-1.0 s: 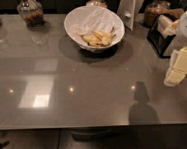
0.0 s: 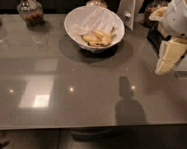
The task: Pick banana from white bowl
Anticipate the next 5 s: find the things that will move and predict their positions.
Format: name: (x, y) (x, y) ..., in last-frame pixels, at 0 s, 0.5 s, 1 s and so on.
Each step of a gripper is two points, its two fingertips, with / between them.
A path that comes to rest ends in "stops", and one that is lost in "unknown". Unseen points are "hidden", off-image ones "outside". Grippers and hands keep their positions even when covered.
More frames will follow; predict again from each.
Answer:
robot gripper: (150, 18)/(158, 73) (121, 10)/(144, 63) (95, 10)/(131, 55) (98, 10)/(137, 52) (94, 9)/(134, 46) (89, 10)/(129, 39) (90, 16)/(123, 34) (90, 21)/(118, 32) (91, 25)/(118, 35) (91, 30)/(117, 37) (92, 33)/(117, 39)

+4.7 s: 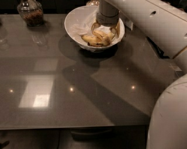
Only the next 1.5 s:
robot gripper: (92, 31)/(117, 38) (92, 33)/(116, 39) (91, 36)/(113, 41) (96, 41)/(110, 43)

